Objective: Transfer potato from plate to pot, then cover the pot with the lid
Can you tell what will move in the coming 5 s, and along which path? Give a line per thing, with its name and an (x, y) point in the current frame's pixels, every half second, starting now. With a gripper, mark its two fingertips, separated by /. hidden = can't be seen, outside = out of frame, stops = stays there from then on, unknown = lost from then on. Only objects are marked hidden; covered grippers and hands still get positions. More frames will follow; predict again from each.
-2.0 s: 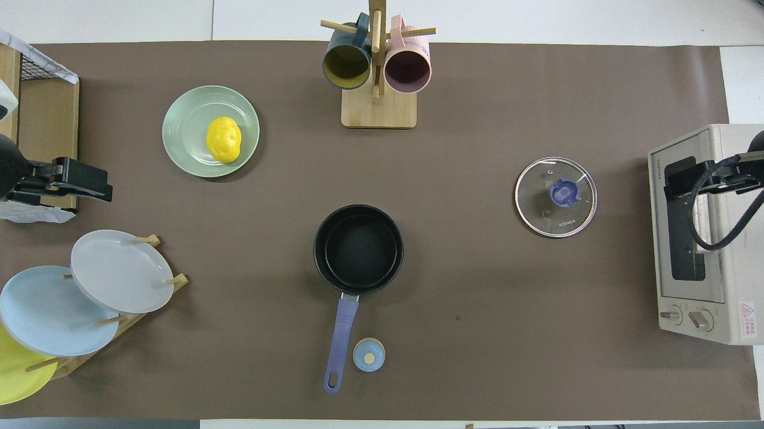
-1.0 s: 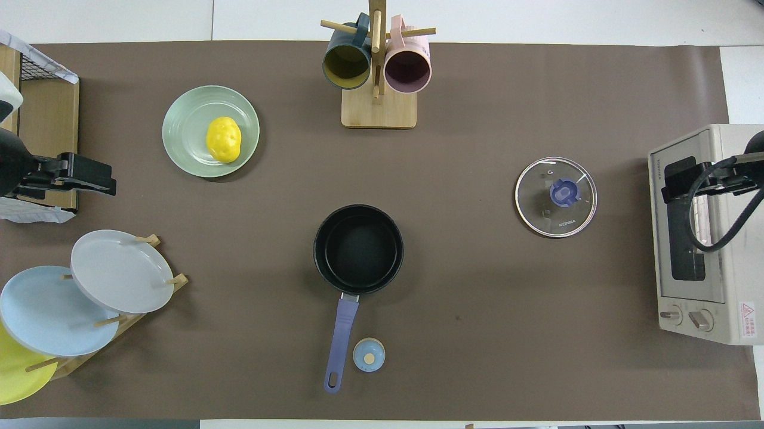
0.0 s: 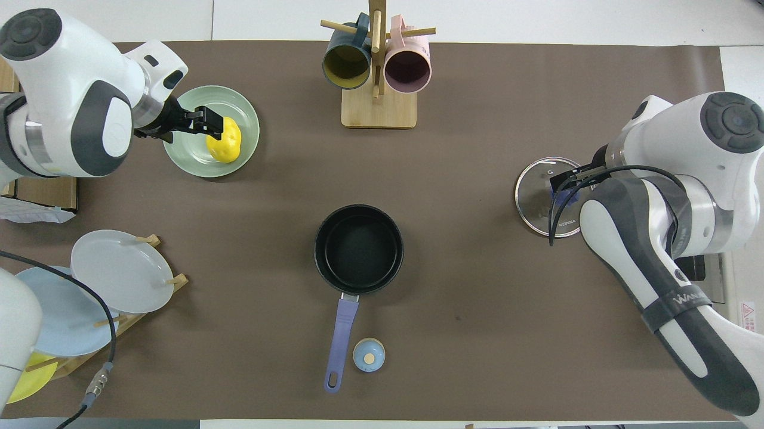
yellow potato: (223, 139) (223, 139) (223, 139) (223, 140) (223, 140) (219, 139) (242, 162) (333, 233) (353, 254) (360, 257) (363, 259)
glass lid with blue knob: (555, 198) (555, 198) (555, 198) (555, 197) (555, 196) (567, 190) (603, 187) (619, 194) (607, 194) (604, 194) (600, 193)
robot's left gripper: (215, 132)/(171, 135) (238, 130)/(196, 132) (238, 126)/(197, 129) (239, 126)/(198, 129) (240, 128)/(199, 132) (234, 130)/(206, 132) (232, 134)/(197, 142) (359, 231)/(326, 238) (365, 241)/(335, 245) (372, 247)/(343, 251) (376, 249)/(347, 253)
robot's right gripper: (602, 173)/(557, 185) (584, 175)/(543, 187) (581, 182)/(541, 193) (574, 185)/(545, 193) (573, 185)/(546, 193) (585, 176)/(555, 186) (638, 164)/(601, 177) (648, 171)/(609, 184) (633, 172)/(594, 185) (631, 172)/(592, 185) (626, 171)/(587, 184)

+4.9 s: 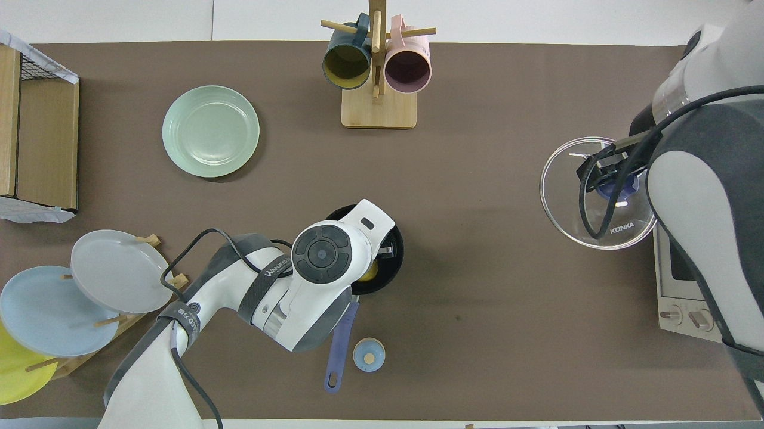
glass lid with blue knob: (600, 193) (596, 193) (568, 190) (442, 206) (364, 233) (360, 240) (357, 245) stops
robot's left gripper: (375, 249)/(347, 253) (382, 248)/(342, 252) (295, 186)/(242, 194) (120, 163)/(58, 167) (100, 196)/(35, 198) (91, 200)/(23, 201) (87, 194)/(18, 195) stops
robot's right gripper: (626, 171)/(587, 184) (621, 171)/(582, 184) (602, 169)/(562, 181) (454, 184)/(416, 190) (384, 217)/(348, 221) (378, 233)/(344, 237) (376, 243)/(343, 247) (375, 244)/(342, 249) (372, 241)/(339, 247) stops

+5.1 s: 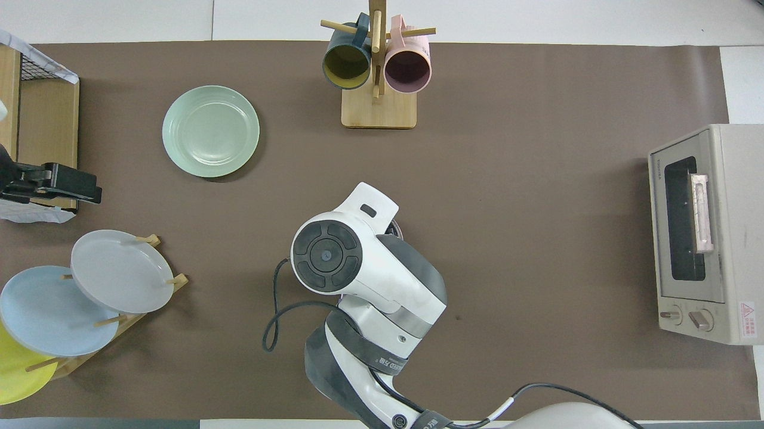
robot's left gripper: (92, 194)/(24, 194) (103, 193)/(35, 192) (103, 193)/(35, 191) (103, 193)/(35, 191) (110, 194)/(42, 192) stops
robot's right gripper: (371, 237)/(339, 243) (382, 231)/(336, 239) (410, 201)/(359, 206) (534, 153)/(471, 159) (644, 160)/(574, 167) (681, 205)/(611, 205) (694, 210)/(626, 211) (696, 205)/(630, 206) (713, 207)/(647, 205) stops

